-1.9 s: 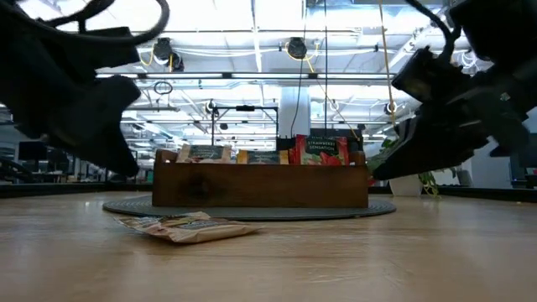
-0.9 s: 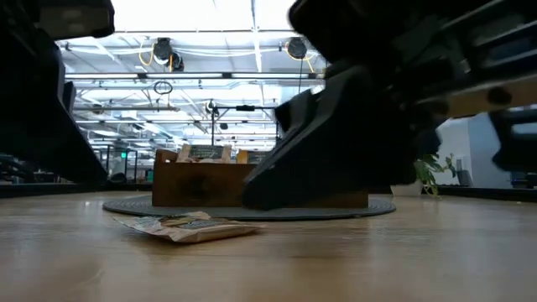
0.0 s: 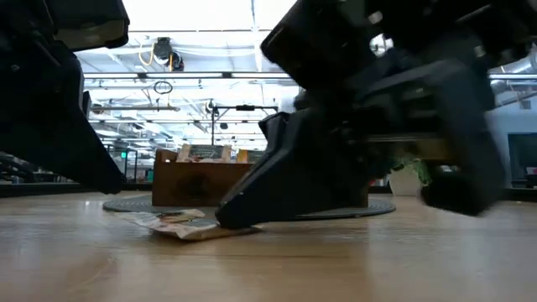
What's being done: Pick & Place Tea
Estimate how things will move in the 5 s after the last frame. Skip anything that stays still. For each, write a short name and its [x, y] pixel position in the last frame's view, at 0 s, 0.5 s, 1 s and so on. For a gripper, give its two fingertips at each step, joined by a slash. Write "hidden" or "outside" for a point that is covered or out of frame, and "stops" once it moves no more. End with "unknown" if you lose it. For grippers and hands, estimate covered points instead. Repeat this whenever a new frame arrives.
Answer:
beige tea packet: [185, 225] [128, 223] [128, 218] [128, 215] [129, 204] [132, 154] [174, 81] [214, 84] [227, 106] stops
left gripper: [119, 190]/[116, 187] [128, 187]/[123, 186] [125, 191]/[108, 206] [119, 192]/[96, 223] [118, 204]/[104, 212] [108, 146]/[101, 143] [146, 69]/[141, 65] [191, 79]/[185, 74] [206, 102]/[201, 97] [210, 107]/[204, 102] [211, 104]/[206, 99]
right gripper: [222, 222]/[222, 216] [153, 222]/[152, 216] [175, 225]/[174, 219] [193, 226]/[192, 221] [193, 226]/[192, 221] [291, 209]/[273, 171] [357, 81]/[340, 98] [313, 2]/[291, 58] [259, 14]/[252, 59] [227, 67]/[243, 75] [219, 65]/[227, 69]

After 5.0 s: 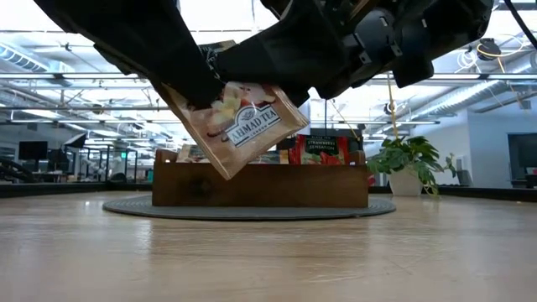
beige tea packet: [230, 109] [241, 124] [206, 98] [206, 108] [203, 125] [199, 147] [197, 156] [197, 157] [197, 160] [197, 164] [199, 166]
left gripper: [211, 104]/[206, 99] [164, 119]/[172, 105] [20, 74]/[15, 71] [30, 71]/[26, 68] [35, 67]/[32, 64] [40, 65]/[36, 62] [45, 65]/[42, 62] [43, 65]/[40, 62] [56, 72]/[53, 69] [67, 78]/[64, 75] [67, 78]/[64, 75]
right gripper: [219, 65]/[227, 69] [228, 81]/[234, 83] [197, 69]/[202, 70] [202, 87]/[206, 87] [202, 110]/[206, 108] [197, 130]/[201, 128] [197, 127]/[200, 125] [195, 109]/[198, 107] [192, 120]/[195, 117] [191, 137]/[194, 134] [202, 144]/[204, 141]

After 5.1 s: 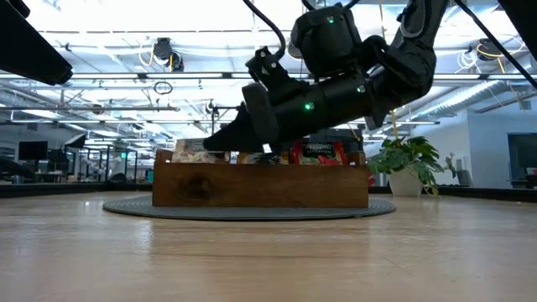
left gripper: [67, 78]/[64, 75] [67, 78]/[64, 75] [60, 72]/[56, 69] [60, 72]/[56, 69] [61, 72]/[58, 69] [61, 71]/[57, 68] [60, 71]/[57, 67] [60, 70]/[56, 66] [110, 111]/[106, 108] [160, 152]/[156, 149] [210, 193]/[206, 190]
right gripper: [204, 145]/[206, 143] [204, 126]/[206, 124] [210, 105]/[212, 102] [214, 118]/[216, 116] [216, 122]/[219, 120] [212, 138]/[215, 135] [213, 145]/[215, 143] [214, 150]/[216, 148] [274, 126]/[272, 116] [333, 102]/[328, 84] [393, 77]/[384, 52]

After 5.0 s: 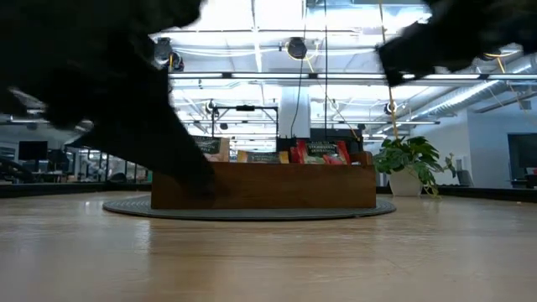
left gripper: [210, 193]/[206, 190] [215, 200]/[210, 198] [215, 200]/[210, 198] [250, 193]/[245, 192] [279, 202]/[274, 200] [316, 174]/[312, 172] [346, 150]/[343, 148] [350, 146]/[347, 144] [356, 138]/[353, 136] [400, 201]/[395, 200] [404, 225]/[399, 226]
right gripper: [393, 77]/[384, 52] [493, 82]/[447, 88] [535, 74]/[477, 92] [535, 55]/[516, 63] outside outside outside [532, 158]/[506, 128] [510, 154]/[455, 95] [531, 175]/[502, 105] [535, 204]/[471, 131]

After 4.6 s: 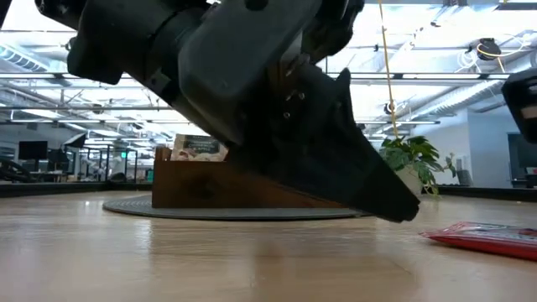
red strawberry tea packet: [493, 239] [500, 241] [493, 237] [490, 235] [492, 236] [502, 238] [510, 239] [519, 236] stops
left gripper: [411, 216]/[405, 216] [403, 227]/[397, 228] [411, 224]/[404, 226] [460, 184]/[454, 183] [534, 191]/[525, 190] [533, 253]/[525, 251] [526, 250]/[518, 248] [506, 242]/[499, 241] [497, 238]/[490, 238] stops
right gripper: [535, 180]/[516, 109] [535, 210]/[460, 136] [489, 217]/[431, 135] [467, 190]/[421, 120] [505, 170]/[456, 112] [518, 200]/[472, 130] [535, 214]/[480, 145] [535, 217]/[482, 148] [535, 218]/[493, 168] [535, 218]/[499, 182] [535, 217]/[499, 184]

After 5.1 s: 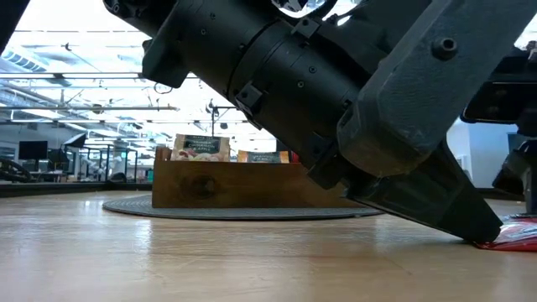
red strawberry tea packet: [522, 235] [529, 230] [524, 215] [483, 178] [403, 154] [329, 144] [330, 159] [335, 162] stops
left gripper: [494, 237]/[487, 237] [504, 237]/[498, 237] [471, 232]/[464, 232] [299, 145]/[293, 146] [254, 131]/[248, 132] [244, 134]/[238, 135] [241, 135]/[235, 136] [239, 136]/[233, 136] [240, 135]/[234, 136] [228, 173]/[221, 174] [208, 191]/[202, 191]
right gripper: [535, 216]/[499, 185] [532, 213]/[495, 192] [524, 197]/[487, 185] [487, 153]/[473, 144] [409, 136]/[403, 130] [336, 133]/[333, 129] [337, 152]/[335, 147] [337, 132]/[335, 127] [330, 88]/[328, 85] [369, 70]/[355, 65] [376, 122]/[361, 92]

